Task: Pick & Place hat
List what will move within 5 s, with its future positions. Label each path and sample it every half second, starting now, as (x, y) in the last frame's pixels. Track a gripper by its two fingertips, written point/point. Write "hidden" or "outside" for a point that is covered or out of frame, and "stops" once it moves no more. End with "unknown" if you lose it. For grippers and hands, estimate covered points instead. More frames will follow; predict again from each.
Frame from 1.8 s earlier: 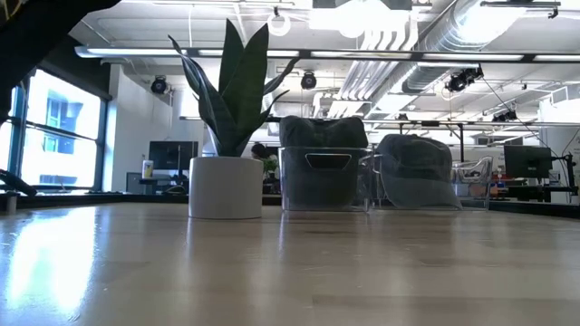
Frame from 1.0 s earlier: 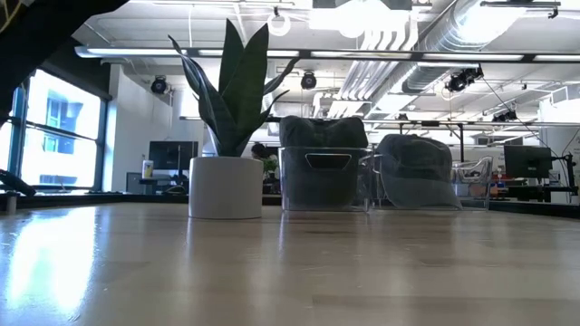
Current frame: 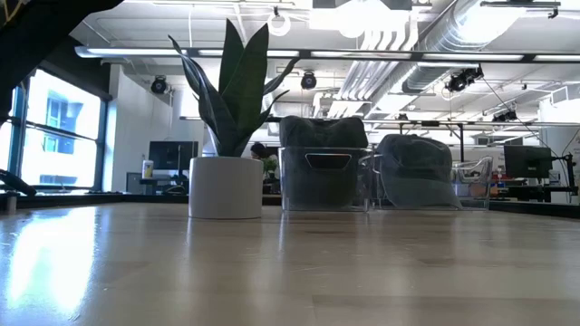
dark baseball cap: hidden hidden hidden hidden hidden hidden (459, 74) (428, 93) (409, 110) (412, 119) (416, 132)
robot's left gripper: outside outside outside outside outside outside outside outside (323, 19)/(323, 19) stops
robot's right gripper: outside outside outside outside outside outside (461, 18)/(460, 18) (425, 55)/(424, 55) (408, 73)/(407, 72) (410, 81)/(409, 81) (419, 95)/(418, 95)

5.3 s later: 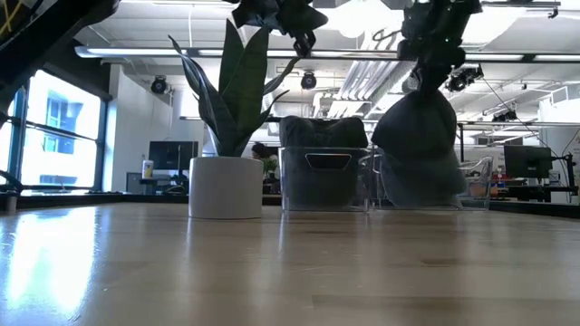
dark baseball cap: (418, 143) (419, 139) (416, 150) (417, 152) (413, 144) (409, 136) (415, 145) (419, 156) (419, 158) (419, 161) (417, 166)
robot's left gripper: (327, 18)/(327, 18) (327, 17)/(327, 17) (325, 18)/(325, 18) (329, 15)/(329, 15) (331, 12)/(331, 12) (334, 9)/(334, 9) (337, 5)/(337, 5) (338, 5)/(338, 5) (339, 4)/(339, 4) (343, 1)/(343, 1) outside
robot's right gripper: (418, 105)/(418, 105) (418, 99)/(418, 99) (411, 111)/(412, 111) (419, 124)/(420, 125) (415, 108)/(418, 112) (409, 110)/(409, 111) (427, 119)/(427, 120) (423, 123)/(423, 125) (415, 117)/(420, 118) (434, 102)/(438, 106) (435, 138)/(436, 139)

